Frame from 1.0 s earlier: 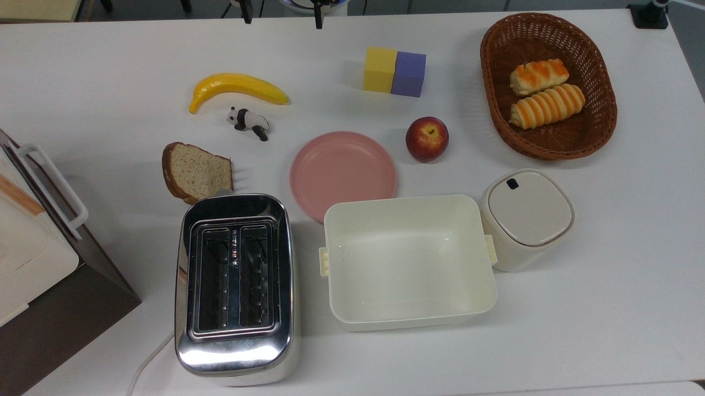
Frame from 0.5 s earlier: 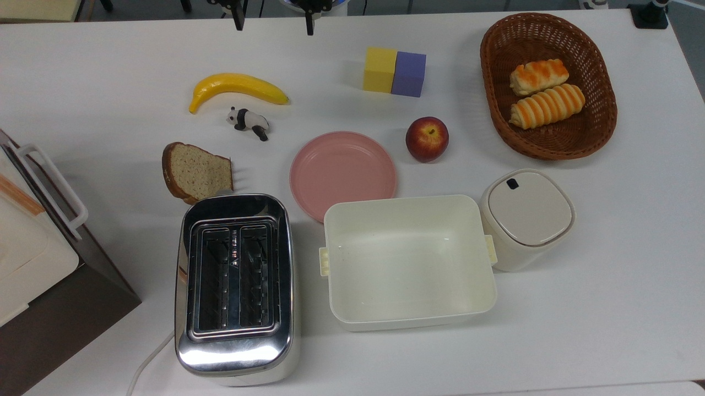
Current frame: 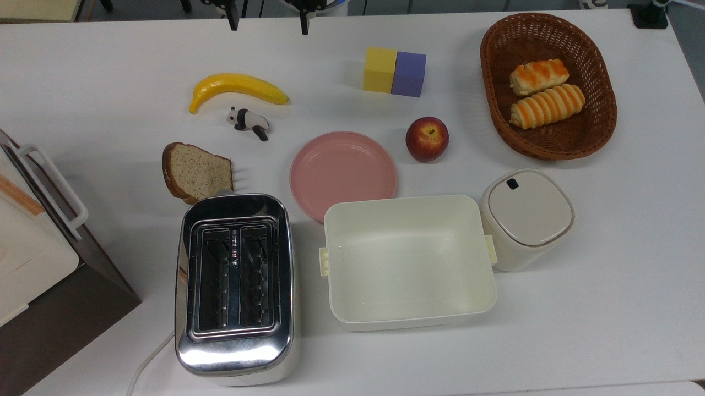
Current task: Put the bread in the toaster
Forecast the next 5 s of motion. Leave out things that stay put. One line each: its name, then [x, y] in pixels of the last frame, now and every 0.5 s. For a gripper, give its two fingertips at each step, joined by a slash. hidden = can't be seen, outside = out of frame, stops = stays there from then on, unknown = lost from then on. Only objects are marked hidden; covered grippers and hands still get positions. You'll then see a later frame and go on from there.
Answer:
slice of bread: [197, 174] [197, 174] [197, 174] [197, 174] [197, 174] [197, 174] [197, 174] [190, 175] [186, 179] [190, 172] [194, 153]
gripper: [238, 26]/[303, 30] [237, 30]/[302, 33] [183, 67]/[246, 78] [136, 100]/[194, 118] [133, 133]/[187, 151] [134, 137]/[187, 155] [146, 147]/[198, 163] [158, 156]/[191, 166] [173, 162]/[182, 165] [184, 158]/[193, 160] [191, 126]/[201, 129]

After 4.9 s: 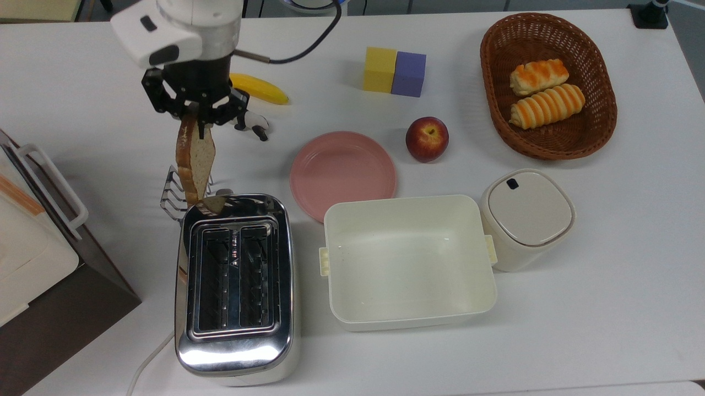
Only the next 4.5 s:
slice of bread: [195, 156] [186, 141] [201, 175] [226, 211] [237, 220] [249, 228] [274, 235] [268, 237] [251, 265] [246, 280]
gripper: [191, 131]/[200, 134] [184, 103]/[195, 106] [180, 141]/[191, 144] [227, 185]/[238, 187] [229, 187]/[239, 190] [234, 196]/[244, 198] [268, 205]/[278, 206] [262, 208]/[272, 209] [225, 202]/[262, 209] [212, 185]/[282, 197]

